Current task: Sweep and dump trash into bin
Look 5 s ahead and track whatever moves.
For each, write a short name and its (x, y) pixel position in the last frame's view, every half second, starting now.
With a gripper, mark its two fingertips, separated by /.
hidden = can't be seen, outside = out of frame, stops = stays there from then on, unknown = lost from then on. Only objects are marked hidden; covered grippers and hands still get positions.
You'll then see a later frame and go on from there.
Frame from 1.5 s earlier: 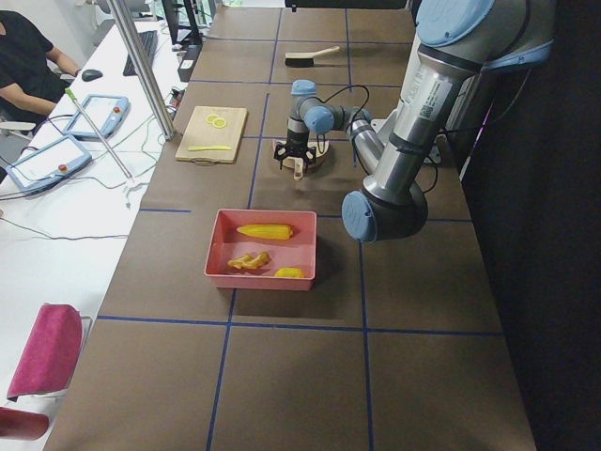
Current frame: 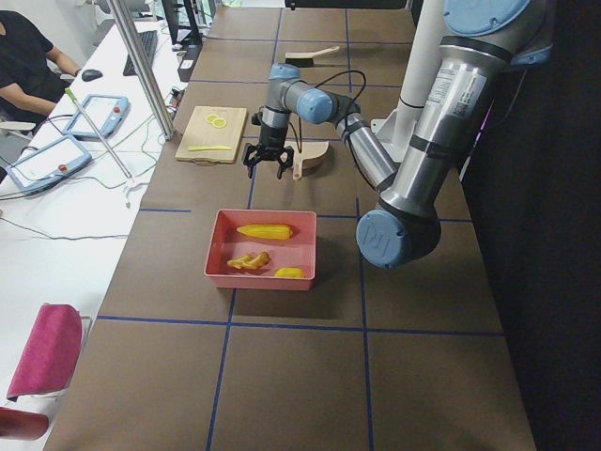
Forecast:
robot's left gripper: (251, 178)/(278, 179) (229, 215)/(258, 209) (243, 290)/(264, 266) (251, 343)/(263, 310) (253, 325)/(258, 291) (254, 325)/(258, 291) (258, 329)/(261, 295) (261, 332)/(264, 298) (269, 343)/(272, 308) stops

